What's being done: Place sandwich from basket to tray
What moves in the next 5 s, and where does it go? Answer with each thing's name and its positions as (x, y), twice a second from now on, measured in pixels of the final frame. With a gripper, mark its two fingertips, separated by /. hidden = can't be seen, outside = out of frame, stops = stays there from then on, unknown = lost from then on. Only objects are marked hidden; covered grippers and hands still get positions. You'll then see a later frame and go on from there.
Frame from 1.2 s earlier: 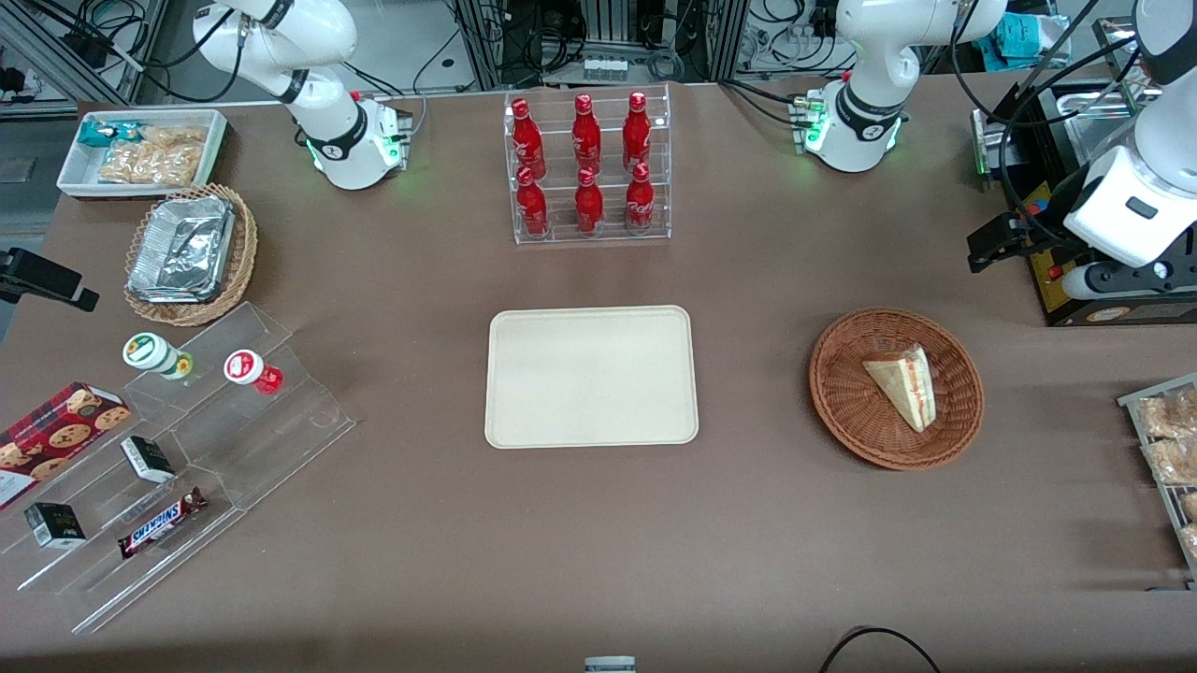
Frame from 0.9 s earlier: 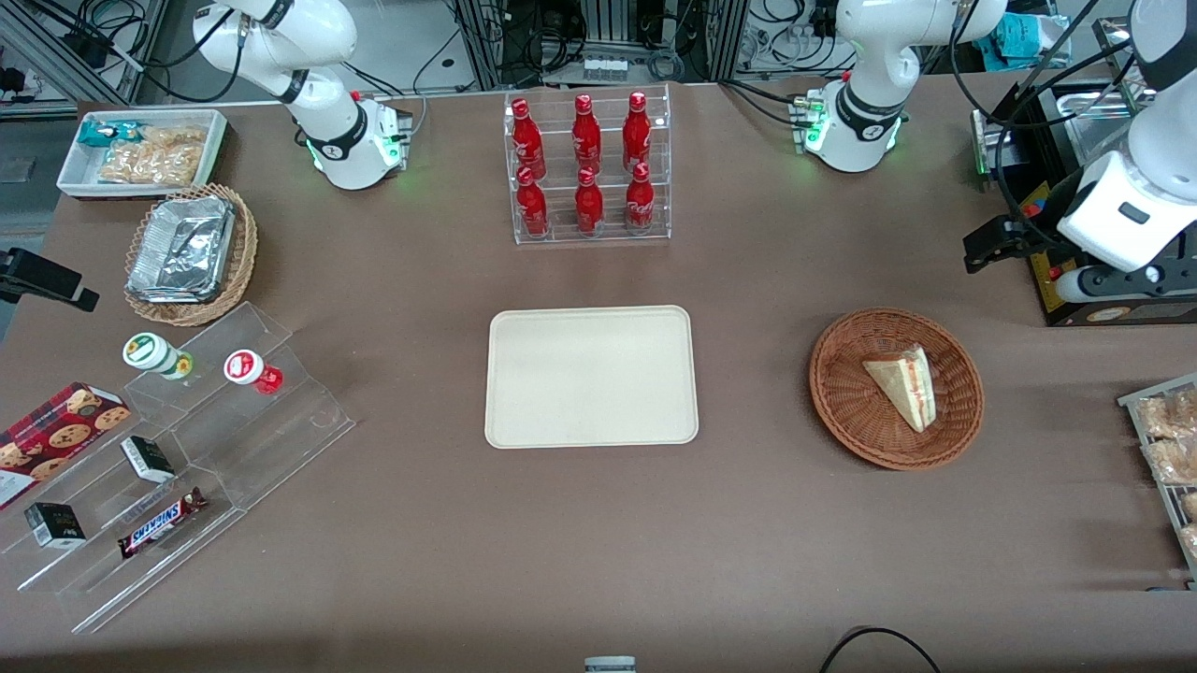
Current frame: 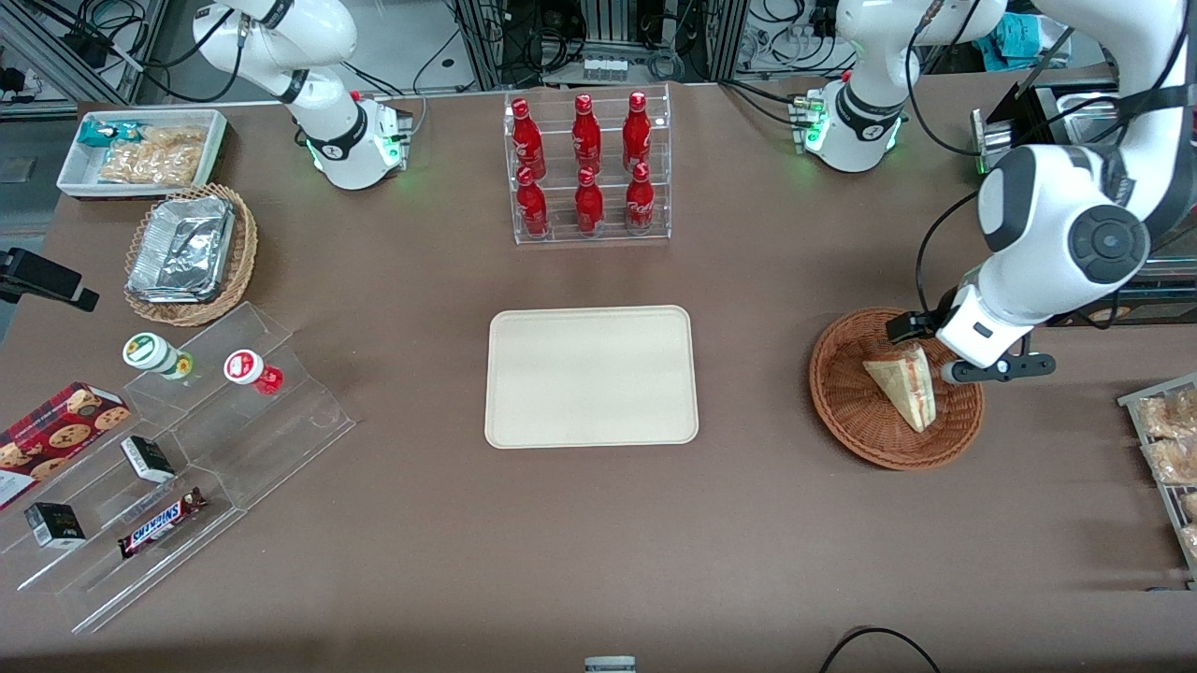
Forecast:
wrapped triangular sandwich: (905, 385) (905, 385) (905, 391) (906, 392) (893, 382) (779, 381) (671, 381) (640, 380) (616, 378) (593, 376) (591, 376)
gripper: (897, 338)/(955, 332) (903, 355)/(949, 333) (899, 372)/(937, 343) (891, 375)/(915, 355) (891, 359)/(900, 355) (786, 350)/(795, 350) (670, 353)/(679, 353) (608, 359)/(616, 357) (590, 353)/(597, 352) (581, 355)/(606, 350) (576, 344)/(629, 330)

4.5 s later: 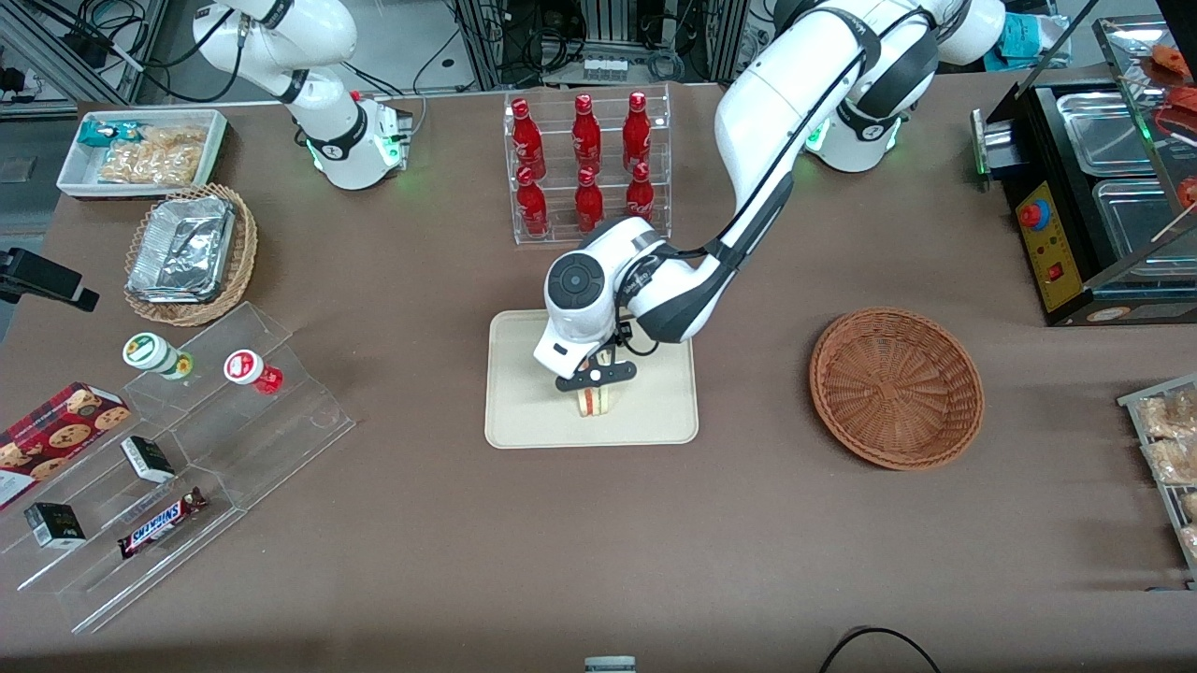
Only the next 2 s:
gripper: (580, 356)/(607, 350) (579, 342)/(633, 328) (673, 348)/(727, 326) (754, 328)/(813, 314) (843, 293)/(907, 286)

